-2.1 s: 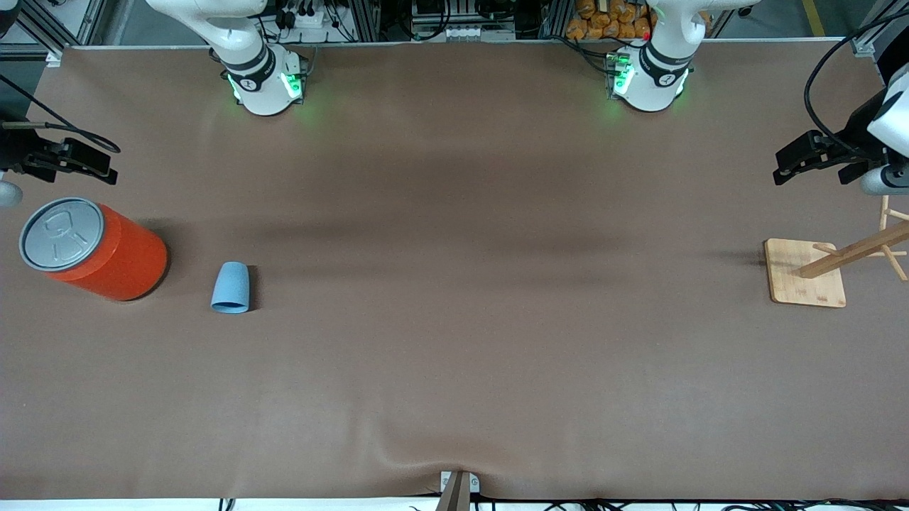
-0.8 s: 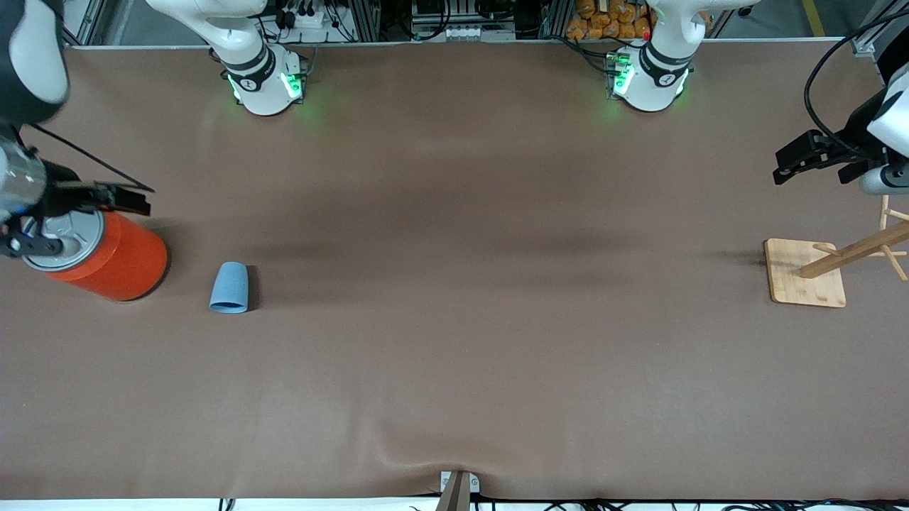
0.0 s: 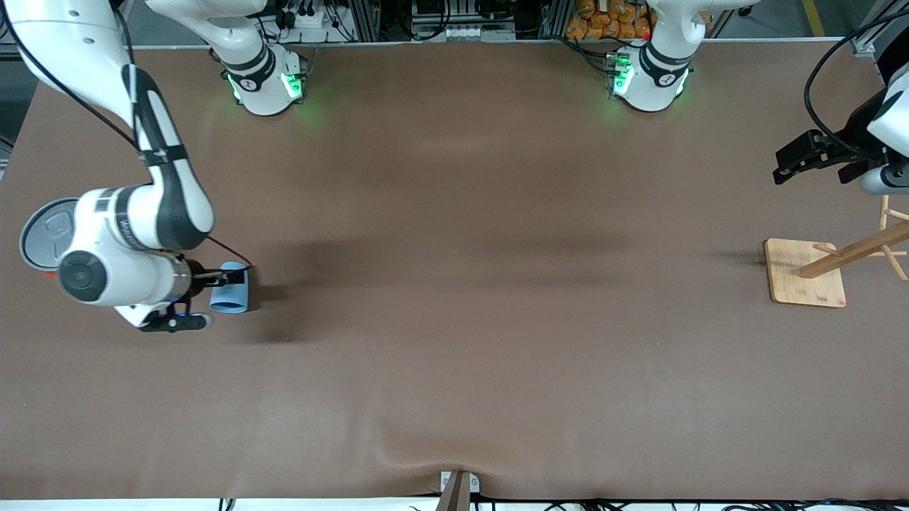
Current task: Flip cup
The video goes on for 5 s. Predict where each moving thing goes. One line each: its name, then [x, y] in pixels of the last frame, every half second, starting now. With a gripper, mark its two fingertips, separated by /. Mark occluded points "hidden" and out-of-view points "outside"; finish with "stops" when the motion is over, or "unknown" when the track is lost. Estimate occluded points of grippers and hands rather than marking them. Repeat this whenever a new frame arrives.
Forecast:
light blue cup: [232, 287] [230, 287] [216, 288] [240, 288] [307, 289] [363, 287] [385, 284] [395, 287] stops
robot's left gripper: [778, 180]/[838, 178] [778, 180]/[838, 178] [776, 182]/[835, 180] [775, 183]/[834, 181] [773, 182]/[832, 181] [771, 181]/[830, 180] [757, 182]/[814, 183] [750, 188]/[805, 193] [731, 190]/[783, 197] [674, 219]/[715, 226] [587, 250]/[617, 258]
robot's right gripper: [199, 279]/[239, 277] [208, 289]/[244, 283] [197, 299]/[232, 291] [221, 293]/[249, 282] [298, 304]/[318, 277] [381, 299]/[389, 267] [393, 297]/[395, 266] [393, 304]/[395, 269] [367, 305]/[375, 267] [273, 307]/[307, 274] [176, 273]/[226, 256]

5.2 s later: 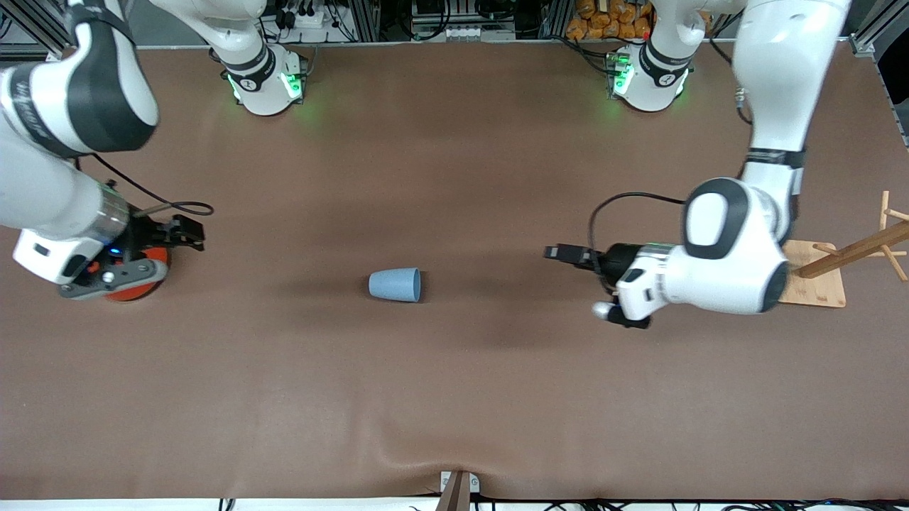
light blue cup: [396, 285] [396, 285] [396, 284] [396, 284] [396, 284] [396, 284] [392, 285] [388, 286] [410, 283] [443, 278] hidden
robot's left gripper: [550, 253]/[579, 262] [486, 255]/[509, 266] [455, 266]/[475, 273] [426, 273]/[445, 279] [409, 285]/[429, 290] [397, 283]/[415, 289] [389, 279]/[400, 283] [393, 285]/[394, 285] [392, 280]/[393, 280] [442, 273]/[444, 274] [544, 276]/[546, 277]
robot's right gripper: [150, 260]/[202, 247] [73, 222]/[127, 217] [45, 187]/[100, 184] [41, 177]/[96, 177] [27, 169]/[84, 171] [14, 166]/[74, 171] [5, 178]/[65, 184] [13, 182]/[73, 186] stops

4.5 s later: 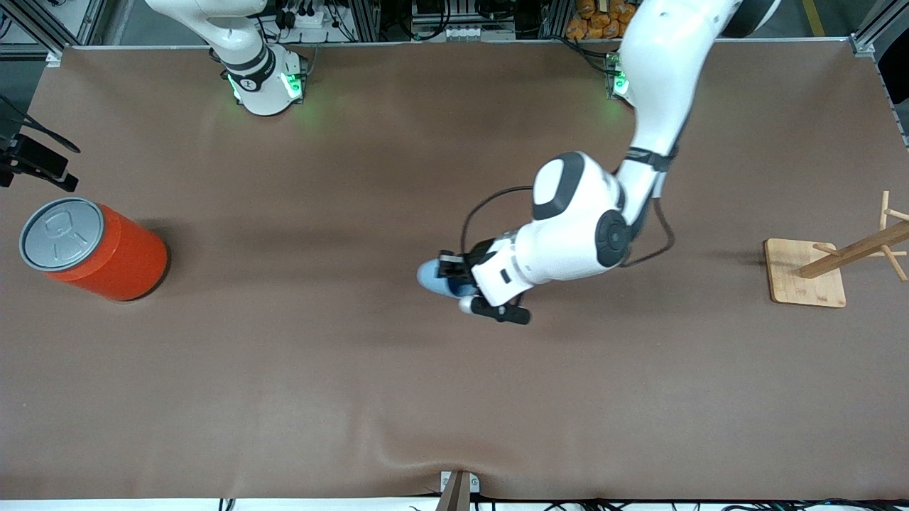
light blue cup: [443, 278] hidden hidden hidden hidden hidden hidden [673, 273] stops
robot's left gripper: [438, 273]/[440, 274] [542, 276]/[544, 277] [616, 276]/[618, 276] [674, 276]/[676, 277] [662, 274]/[664, 274] [654, 275]/[666, 277] [642, 271]/[682, 280] [661, 272]/[711, 280] [678, 277]/[731, 285] [698, 282]/[752, 288] [744, 247]/[804, 250]

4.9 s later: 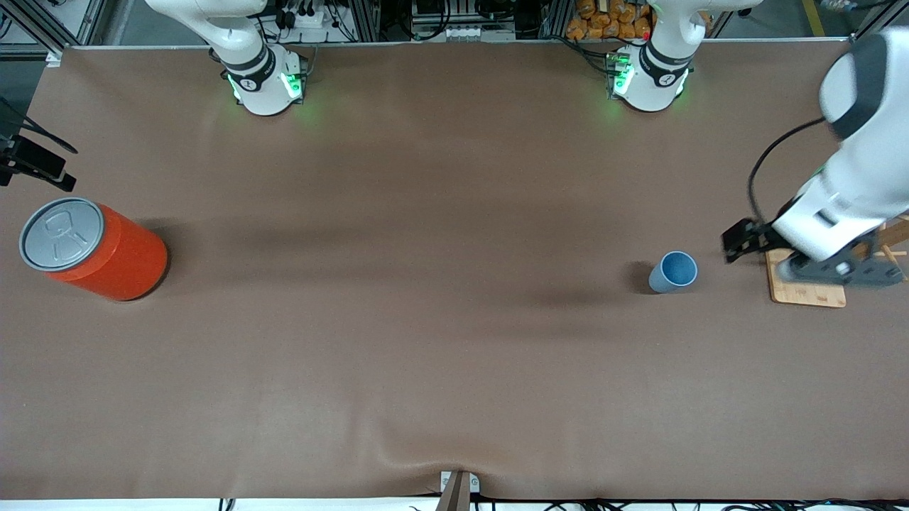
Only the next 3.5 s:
robot's left gripper: [733, 257]/[791, 260] [811, 169]/[874, 172] [807, 166]/[871, 170] [818, 175]/[884, 178] [809, 182]/[872, 181] [802, 187]/[865, 186] stops

